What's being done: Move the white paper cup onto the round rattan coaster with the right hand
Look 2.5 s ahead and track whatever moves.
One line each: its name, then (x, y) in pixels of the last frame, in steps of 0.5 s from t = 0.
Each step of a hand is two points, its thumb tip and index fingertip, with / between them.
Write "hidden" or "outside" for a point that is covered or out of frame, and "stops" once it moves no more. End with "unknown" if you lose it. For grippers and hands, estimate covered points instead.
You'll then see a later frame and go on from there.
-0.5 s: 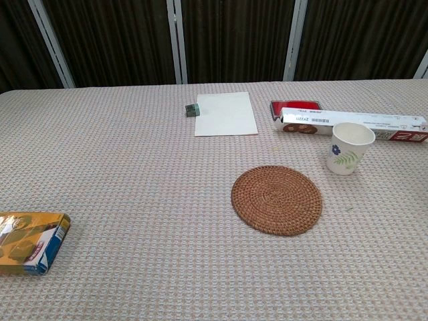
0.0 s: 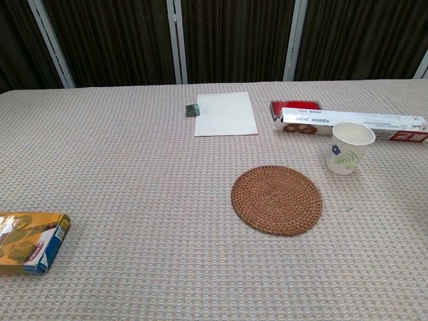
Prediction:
white paper cup with flower print: (349, 148) (349, 148) (349, 148) (343, 146) (302, 142) (263, 169)
right robot hand: outside (369, 166)/(331, 97) (350, 162)/(324, 114) (343, 157)/(325, 122) (304, 156)/(281, 117) (269, 183)/(241, 144)

